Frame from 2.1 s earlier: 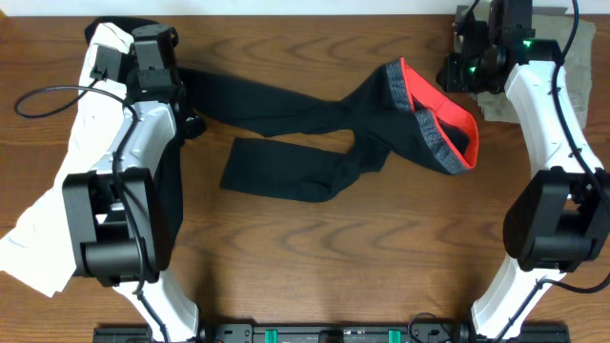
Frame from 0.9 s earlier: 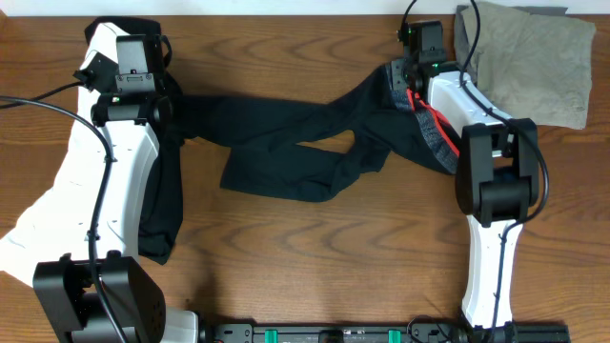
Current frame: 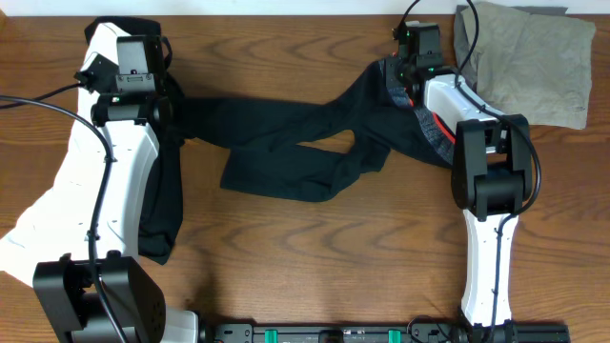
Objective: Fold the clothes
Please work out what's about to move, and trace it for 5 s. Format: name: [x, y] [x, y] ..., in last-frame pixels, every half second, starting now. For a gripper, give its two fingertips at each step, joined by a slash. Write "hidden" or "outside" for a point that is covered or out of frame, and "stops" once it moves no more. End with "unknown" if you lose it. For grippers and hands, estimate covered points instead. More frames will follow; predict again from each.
black leggings with red waistband: [334, 134] [345, 124] [344, 119] [341, 104] [343, 103] [349, 101] stops
robot's left gripper: [135, 99]/[135, 98] [129, 96]/[130, 95] [105, 95]/[105, 94] [101, 92]/[102, 91] [112, 85]/[113, 84] [129, 56]/[130, 55] [125, 80]/[150, 46] [113, 100]/[153, 69] [181, 161]/[222, 147] [210, 180]/[237, 174] [226, 179]/[228, 179]
robot's right gripper: [395, 65]/[395, 65] [433, 38]/[433, 38] [459, 24]/[459, 24] [490, 22]/[490, 22] [481, 17]/[481, 17] [468, 28]/[468, 28] [453, 13]/[490, 18] [468, 13]/[515, 20] [457, 52]/[502, 62] [456, 53]/[500, 62] [453, 58]/[496, 67]

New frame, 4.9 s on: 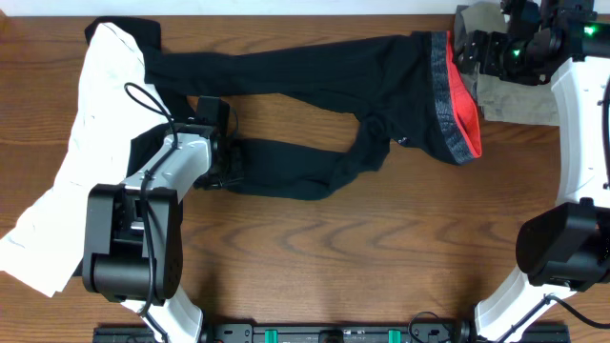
black leggings with red waistband: [349, 103] [344, 101] [329, 104] [311, 114] [311, 115] [313, 118] [323, 130] [329, 142] [331, 148] stops
robot's left gripper: [221, 180]/[233, 177] [206, 164]/[207, 164] [143, 165]/[144, 164] [110, 165]/[110, 164] [109, 165]/[111, 164] [115, 179]/[116, 179] [126, 209]/[127, 208] [122, 215]/[134, 205] [123, 223]/[153, 193] [163, 258]/[181, 226] [183, 271]/[190, 242]
robot's right gripper: [453, 58]/[496, 67] [453, 61]/[495, 70] [442, 104]/[480, 113] [438, 137]/[463, 143] [423, 174]/[447, 178] [444, 171]/[444, 171] [496, 171]/[496, 171] [494, 172]/[498, 174] [480, 167]/[511, 187] [473, 187]/[493, 208] [465, 182]/[486, 201]

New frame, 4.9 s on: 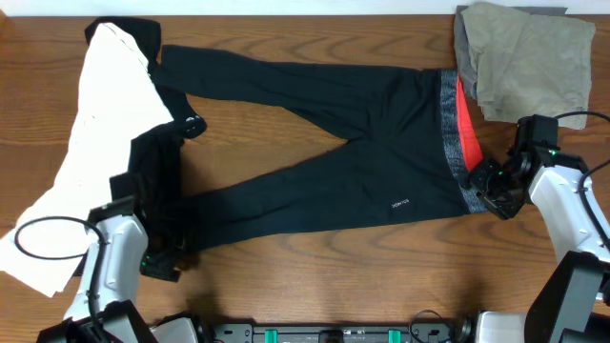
black leggings with red waistband: [331, 148] [331, 148] [331, 148] [331, 149] [331, 150] [333, 153] [337, 156] [340, 159] [348, 157] [348, 161] [348, 164]
robot's left gripper: [180, 271]/[190, 241] [181, 262]/[184, 234] [174, 251]/[175, 249] [173, 248]/[173, 247] [173, 248]/[173, 247] [167, 237]/[167, 236] [145, 219]/[145, 218] [125, 195]/[125, 193] [150, 208]/[151, 207] [165, 225]/[165, 224] [171, 231]/[172, 230]
robot's right gripper: [465, 184]/[486, 203] [465, 181]/[487, 200] [466, 182]/[486, 200] [461, 198]/[478, 213] [461, 198]/[481, 216] [476, 210]/[476, 210] [513, 214]/[513, 214] [522, 219]/[522, 219] [520, 215]/[520, 215] [517, 215]/[517, 215] [513, 216]/[513, 216]

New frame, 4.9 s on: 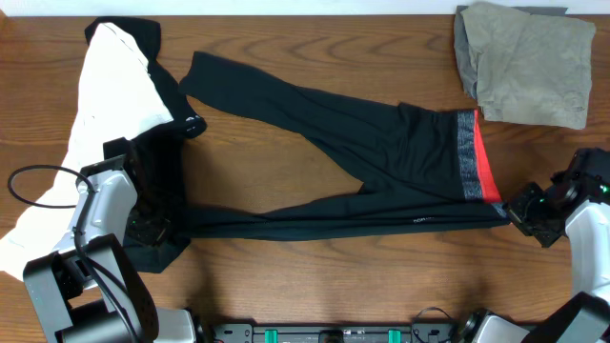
black leggings with red waistband: [348, 164] [348, 164] [347, 165] [346, 165] [346, 165] [346, 164] [348, 159] [351, 144] [351, 134] [351, 128] [351, 125]
robot's left gripper: [172, 232]/[172, 231] [170, 237]/[175, 230] [170, 239]/[177, 228] [175, 235]/[183, 224] [182, 234]/[189, 223] [185, 228]/[186, 227] [163, 181]/[164, 180] [154, 138]/[154, 137] [150, 111]/[151, 110] [149, 87]/[149, 86] [168, 76]/[169, 75]
robot's right gripper: [513, 216]/[513, 216] [513, 216]/[513, 216] [513, 217]/[513, 217] [514, 217]/[514, 217] [514, 217]/[514, 217] [514, 216]/[514, 216] [515, 212]/[515, 212] [529, 190]/[529, 190] [523, 134]/[523, 134] [479, 98]/[479, 98] [474, 91]/[474, 91]

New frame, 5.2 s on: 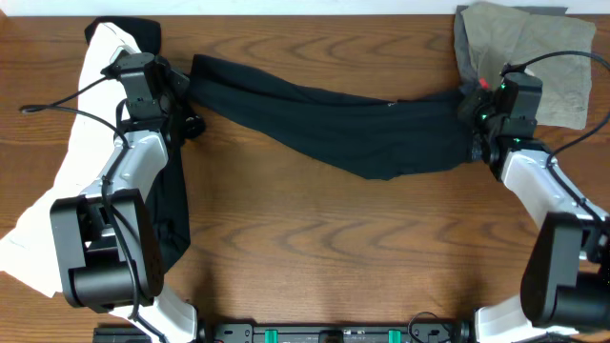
robot's left gripper: [164, 70]/[164, 69] [158, 60]/[159, 58] [158, 64]/[163, 57] [150, 68]/[177, 38] [151, 54]/[193, 39] [153, 61]/[196, 51] [176, 67]/[216, 65] [183, 68]/[222, 67] [187, 75]/[224, 75] [201, 73]/[212, 73] [204, 82]/[205, 82]
robot's right gripper: [473, 95]/[473, 95] [477, 102]/[477, 102] [475, 102]/[476, 102] [463, 82]/[495, 104] [451, 91]/[491, 107] [434, 102]/[476, 114] [417, 104]/[460, 113] stops

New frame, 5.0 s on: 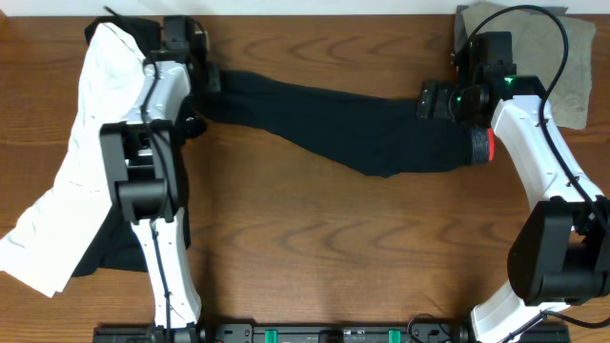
black leggings with red waistband: [351, 124] [303, 123] [300, 128] [320, 130] [329, 131] stops
robot's left gripper: [204, 82]/[205, 82] [149, 58]/[150, 58] [190, 81]/[191, 80] [240, 94]/[241, 94] [289, 99]/[290, 99] [301, 107]/[308, 109] [296, 107]/[320, 118] [253, 100]/[279, 104] [278, 108]/[301, 109] [299, 103]/[302, 103] [362, 121]/[364, 122]

